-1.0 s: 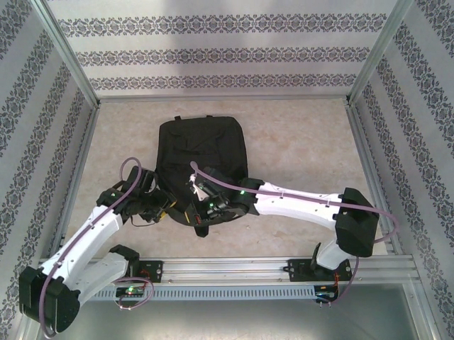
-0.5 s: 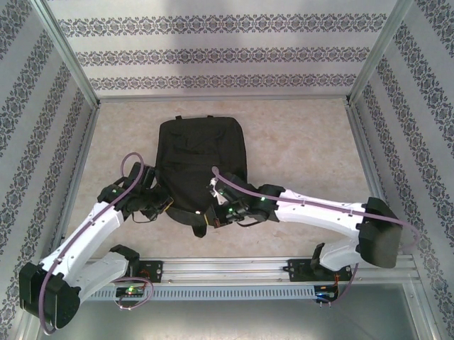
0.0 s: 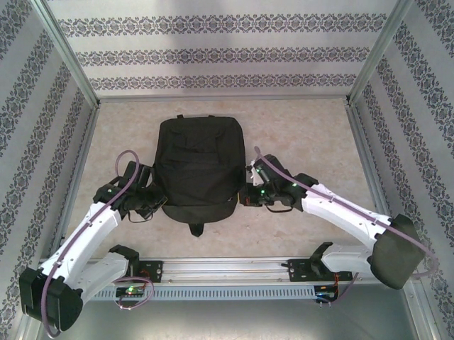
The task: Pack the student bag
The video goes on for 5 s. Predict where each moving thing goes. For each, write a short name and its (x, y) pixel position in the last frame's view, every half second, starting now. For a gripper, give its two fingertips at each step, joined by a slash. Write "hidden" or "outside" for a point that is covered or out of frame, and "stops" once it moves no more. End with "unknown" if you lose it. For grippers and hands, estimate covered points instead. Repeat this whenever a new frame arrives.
black backpack: (199, 169) (196, 162) (196, 162) (189, 165) (188, 165) (186, 164) (185, 164) (197, 156) (208, 160) (211, 166) (211, 167)
robot's left gripper: (163, 201)/(163, 201) (154, 195)/(159, 191) (152, 182)/(164, 172) (143, 209)/(155, 194) (156, 205)/(159, 201) (152, 197)/(152, 196) (149, 197)/(150, 196) (168, 197)/(169, 197) (205, 197)/(206, 197) (190, 197)/(214, 202) (132, 156)/(160, 156)
robot's right gripper: (240, 199)/(241, 199) (240, 188)/(240, 188) (208, 206)/(208, 206) (166, 207)/(167, 206) (189, 208)/(190, 208) (218, 194)/(219, 194) (230, 171)/(231, 171) (242, 163)/(257, 165) (270, 163)/(287, 168) (276, 162)/(301, 167) (281, 155)/(308, 152)

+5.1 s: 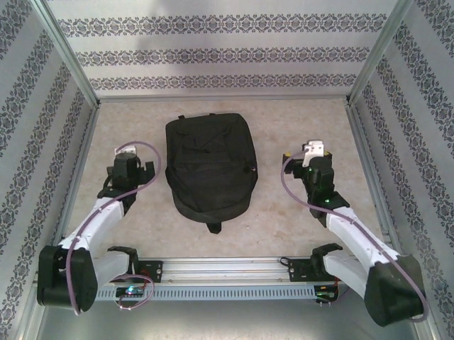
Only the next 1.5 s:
robot's left gripper: (121, 168)/(147, 165) (127, 170)/(151, 167) (136, 160)/(159, 160) (136, 160)/(159, 160)
robot's right gripper: (290, 153)/(317, 152) (298, 163)/(322, 165) (293, 151)/(317, 152) (293, 152)/(317, 153)

